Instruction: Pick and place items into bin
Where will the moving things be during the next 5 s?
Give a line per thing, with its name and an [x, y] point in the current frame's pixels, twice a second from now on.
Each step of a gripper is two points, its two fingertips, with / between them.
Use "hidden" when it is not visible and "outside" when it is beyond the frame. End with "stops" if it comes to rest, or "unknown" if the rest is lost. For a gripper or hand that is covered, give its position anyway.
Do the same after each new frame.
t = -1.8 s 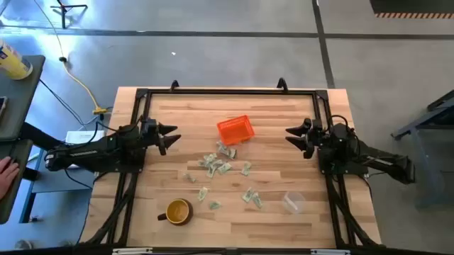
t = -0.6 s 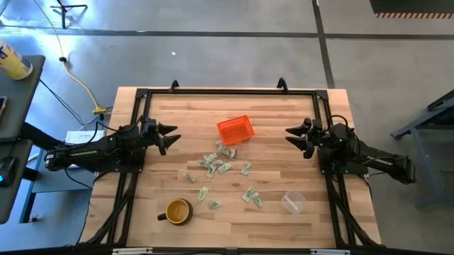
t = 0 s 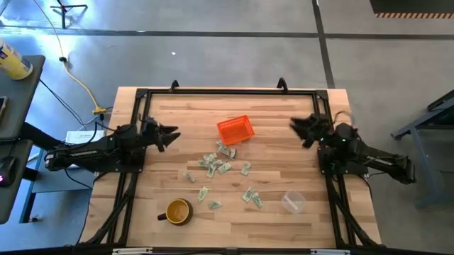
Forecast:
small pale green packet: [258, 200] [258, 200] [258, 200] hidden hidden hidden hidden [236, 133] stops
robot's left gripper: [178, 129]/[180, 134] [179, 129]/[179, 130] [180, 139]/[181, 140] [180, 142]/[181, 147] [180, 142]/[181, 148] [180, 138]/[181, 144] [178, 133]/[181, 138] [178, 129]/[180, 133] [184, 162]/[182, 172] [187, 167]/[184, 181] [191, 174]/[189, 180]
robot's right gripper: [290, 123]/[290, 118] [311, 102]/[308, 100] [274, 172]/[279, 170] [268, 205]/[271, 195] [253, 199]/[258, 189] [265, 191]/[266, 190] [243, 133]/[244, 133] [229, 127]/[233, 121] [259, 169]/[258, 159] [263, 177]/[264, 168] [266, 178]/[269, 169]

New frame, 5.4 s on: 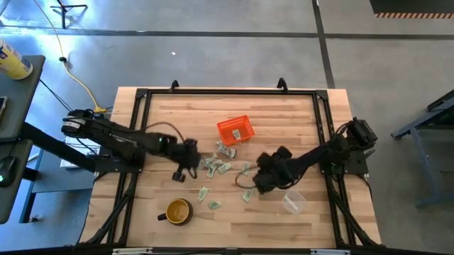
small pale green packet: [190, 174] hidden hidden [244, 127] stops
small pale green packet: [246, 169] [246, 169] [246, 169] [246, 169] [246, 169] [244, 157] [240, 129] stops
robot's left gripper: [198, 163]/[198, 165] [231, 120]/[231, 122] [216, 125]/[215, 138] [192, 140]/[197, 149] [186, 147]/[192, 157] [186, 146]/[192, 155] [190, 143]/[194, 155] [199, 146]/[200, 159] [212, 140]/[210, 147] [218, 138]/[216, 145] [219, 144]/[219, 145]
robot's right gripper: [262, 163]/[268, 157] [267, 136]/[273, 132] [267, 147]/[273, 137] [251, 169]/[247, 160] [247, 170]/[243, 162] [248, 166]/[249, 165] [242, 127]/[243, 125] [244, 132]/[248, 123] [261, 143]/[264, 135] stops

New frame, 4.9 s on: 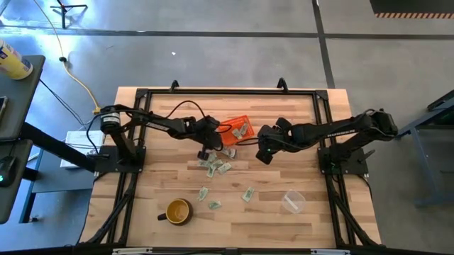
small pale green packet: [221, 146] hidden hidden hidden [236, 128] stops
small pale green packet: [248, 194] [248, 194] [248, 194] [248, 194] [248, 194] [248, 194] hidden hidden hidden hidden [234, 128]
robot's left gripper: [221, 144]/[220, 147] [219, 137]/[217, 146] [221, 143]/[219, 149] [213, 143]/[213, 144] [229, 124]/[229, 126] [233, 117]/[233, 127] [217, 133]/[217, 144] [210, 139]/[211, 151] [207, 147]/[208, 158] [200, 140]/[202, 150] [195, 145]/[196, 154]
robot's right gripper: [262, 143]/[266, 135] [262, 143]/[266, 136] [262, 142]/[266, 135] [262, 141]/[267, 134] [264, 139]/[269, 132] [263, 144]/[268, 136] [258, 183]/[254, 175] [254, 199]/[248, 189] [249, 192]/[247, 186] [243, 156]/[243, 155] [239, 128]/[241, 124]

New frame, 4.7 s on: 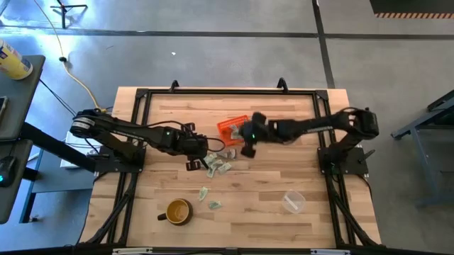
small pale green packet: [204, 164] [204, 164] [204, 164] [203, 162] hidden hidden hidden [237, 130] stops
robot's left gripper: [200, 141]/[201, 150] [198, 148]/[199, 157] [199, 156]/[198, 165] [201, 159]/[200, 166] [199, 160]/[199, 161] [207, 152]/[207, 153] [229, 123]/[230, 127] [207, 143]/[205, 153] [205, 148]/[202, 156] [207, 150]/[206, 154] [221, 141]/[221, 142]
robot's right gripper: [241, 136]/[242, 135] [240, 132]/[243, 124] [252, 147]/[254, 135] [257, 148]/[260, 137] [258, 149]/[262, 139] [259, 144]/[264, 133] [270, 139]/[276, 129] [270, 144]/[276, 134] [260, 154]/[264, 143] stops

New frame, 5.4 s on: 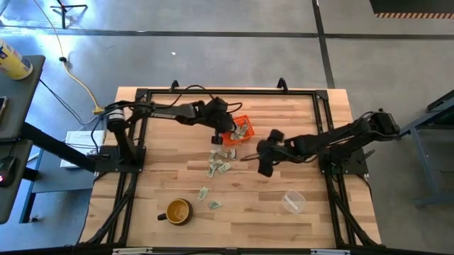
robot's left gripper: [232, 127]/[232, 131] [220, 132]/[220, 143] [196, 133]/[198, 143] [190, 133]/[192, 143] [190, 133]/[191, 143] [190, 133]/[192, 143] [187, 138]/[190, 147] stops
robot's right gripper: [256, 158]/[260, 147] [240, 166]/[243, 156] [229, 159]/[238, 153] [228, 160]/[238, 157] [233, 157]/[234, 157] [238, 151]/[238, 151] [230, 156]/[236, 153] [233, 156]/[241, 155] [233, 154]/[241, 152] [239, 150]/[244, 148] [240, 152]/[241, 151]

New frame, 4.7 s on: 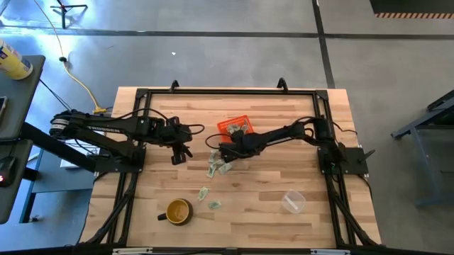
robot's left gripper: [188, 138]/[189, 148] [188, 138]/[189, 147] [190, 138]/[192, 147] [190, 141]/[192, 150] [190, 141]/[192, 150] [190, 141]/[193, 149] [192, 141]/[195, 149] [192, 143]/[195, 151] [202, 156]/[203, 164] [206, 159]/[207, 167] [211, 149]/[217, 154]
robot's right gripper: [241, 148]/[242, 148] [238, 153]/[238, 153] [237, 153]/[240, 151] [234, 153]/[243, 148] [234, 150]/[241, 145] [237, 151]/[237, 151] [232, 143]/[233, 142] [229, 131]/[235, 127] [241, 149]/[247, 139] [250, 168]/[254, 156] [250, 168]/[257, 158]

